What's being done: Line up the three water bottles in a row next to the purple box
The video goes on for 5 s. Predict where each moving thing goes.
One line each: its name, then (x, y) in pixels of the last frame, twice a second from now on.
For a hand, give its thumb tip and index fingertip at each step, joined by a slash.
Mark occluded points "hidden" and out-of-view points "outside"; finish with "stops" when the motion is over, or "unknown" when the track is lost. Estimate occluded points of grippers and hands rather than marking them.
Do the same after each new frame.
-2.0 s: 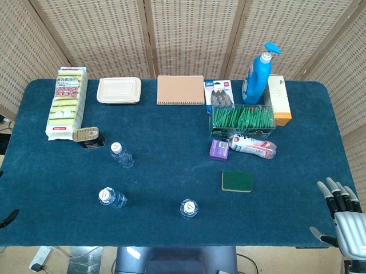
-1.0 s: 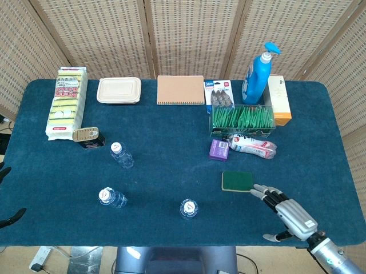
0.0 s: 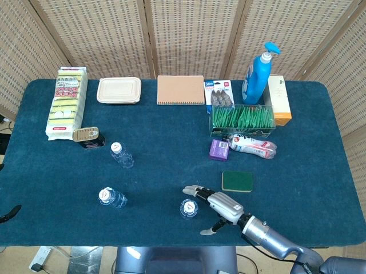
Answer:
clear water bottle: (189, 208) (192, 212) (195, 200) (199, 179) (206, 173) (211, 173) (216, 171) stops
left robot hand: (21, 205)/(4, 164) (18, 205)/(0, 164) (19, 207)/(2, 165) (17, 207)/(1, 165) (17, 207)/(0, 165) (18, 208)/(1, 166) (21, 209)/(5, 167) (30, 212)/(18, 170) (64, 219)/(64, 176) (93, 215)/(96, 175) (115, 206)/(120, 179)
right robot hand: (201, 233)/(183, 191) (189, 223)/(180, 200) (190, 209)/(187, 191) (193, 188)/(193, 171) (200, 182)/(199, 165) (208, 184)/(203, 162) (220, 183)/(213, 145) (248, 193)/(246, 147) (277, 218)/(281, 171) (292, 228)/(300, 180) (296, 228)/(306, 179)

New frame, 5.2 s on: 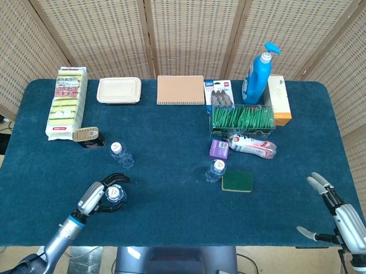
clear water bottle: (116, 195) (127, 184) (160, 168) (182, 166) (188, 167) (189, 170) (187, 172) stops
left robot hand: (124, 203)/(130, 180) (136, 190)/(138, 179) (168, 175)/(169, 162) (189, 173)/(189, 160) (194, 176)/(195, 161) (196, 179)/(198, 155) (193, 182)/(194, 145) (183, 184)/(183, 143) (153, 170)/(147, 124) (115, 156)/(101, 111) (107, 158)/(92, 119)
right robot hand: (297, 228)/(308, 179) (297, 228)/(308, 179) (299, 226)/(310, 177) (302, 224)/(314, 174) (304, 223)/(317, 174) (304, 224)/(318, 174) (305, 224)/(319, 175) (304, 227)/(317, 177) (298, 231)/(309, 181) (294, 234)/(302, 184) (292, 234)/(300, 184)

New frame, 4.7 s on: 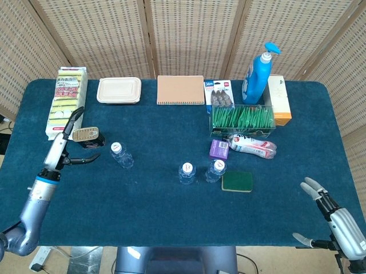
clear water bottle: (122, 155) (122, 155) (122, 155) (123, 156) (122, 158) (141, 174) (158, 178) (156, 174) (161, 174) (161, 176) (157, 177)
left robot hand: (100, 154)/(83, 110) (111, 160)/(99, 123) (124, 160)/(114, 126) (132, 158)/(129, 130) (132, 162)/(132, 149) (152, 178)/(154, 169) (167, 182)/(169, 172) (166, 178)/(168, 168) (170, 179)/(172, 168) (171, 182)/(172, 156) (168, 184)/(166, 150)
right robot hand: (293, 234)/(301, 184) (292, 234)/(300, 184) (294, 233)/(302, 183) (296, 231)/(305, 182) (296, 231)/(305, 182) (295, 232)/(304, 182) (297, 231)/(308, 181) stops

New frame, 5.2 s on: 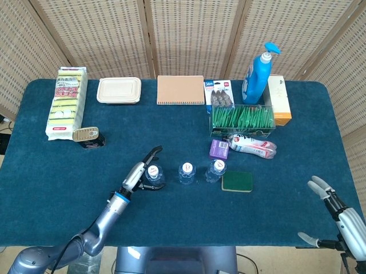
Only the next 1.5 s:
left robot hand: (165, 184)/(162, 148) (145, 180)/(139, 143) (114, 179)/(106, 140) (69, 181)/(59, 138)
right robot hand: (298, 233)/(308, 183) (296, 236)/(304, 185) (293, 239)/(300, 188) (292, 239)/(299, 188)

